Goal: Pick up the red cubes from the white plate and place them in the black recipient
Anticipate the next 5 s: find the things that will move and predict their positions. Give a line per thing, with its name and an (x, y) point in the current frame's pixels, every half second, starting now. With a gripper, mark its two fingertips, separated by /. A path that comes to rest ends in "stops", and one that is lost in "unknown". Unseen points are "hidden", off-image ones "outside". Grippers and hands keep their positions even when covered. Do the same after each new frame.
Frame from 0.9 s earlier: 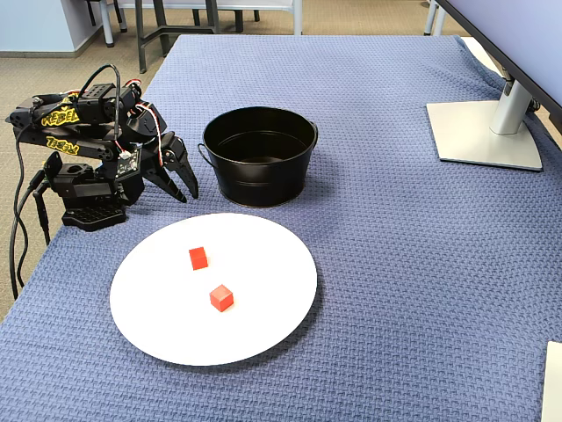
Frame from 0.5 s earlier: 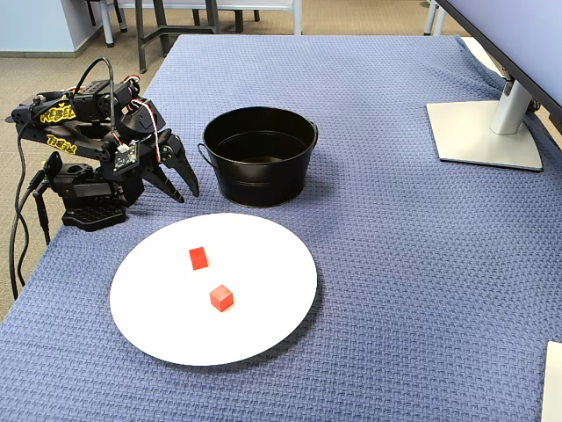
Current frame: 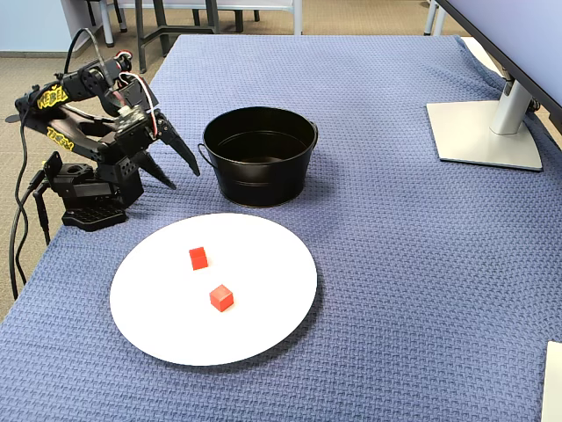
red cube: (198, 258) (198, 258) (198, 258) (198, 258) (205, 236) (216, 199) (227, 162) (237, 150) (247, 156) stops
gripper: (179, 192)/(190, 186) (189, 223)/(209, 214) (185, 250)/(203, 246) (187, 265)/(203, 262) (189, 268)/(197, 266) (190, 269)/(192, 268) (211, 192)/(214, 191) (241, 131)/(256, 121) (219, 221)/(237, 215) (213, 269)/(230, 262) (206, 282)/(221, 272)

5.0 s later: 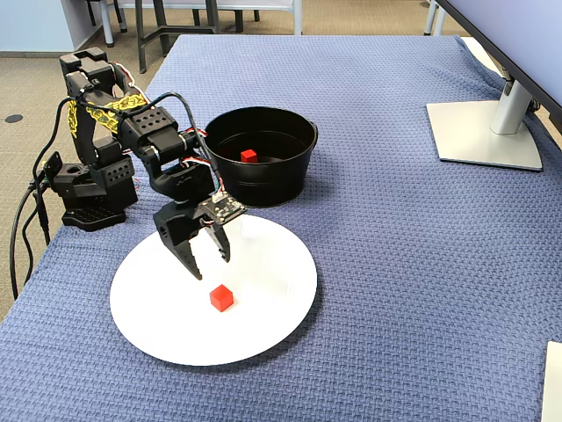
red cube: (221, 298) (222, 298) (223, 300) (223, 302) (221, 305) (221, 305) (227, 272) (235, 156) hidden hidden hidden
gripper: (206, 282)/(221, 272) (195, 307)/(210, 297) (203, 315)/(218, 305) (212, 321)/(228, 310) (215, 324)/(226, 317) (215, 322)/(222, 317) (223, 296)/(226, 294) (236, 154)/(239, 152) (242, 126)/(258, 112) (210, 134)/(216, 129) (188, 193)/(188, 193)

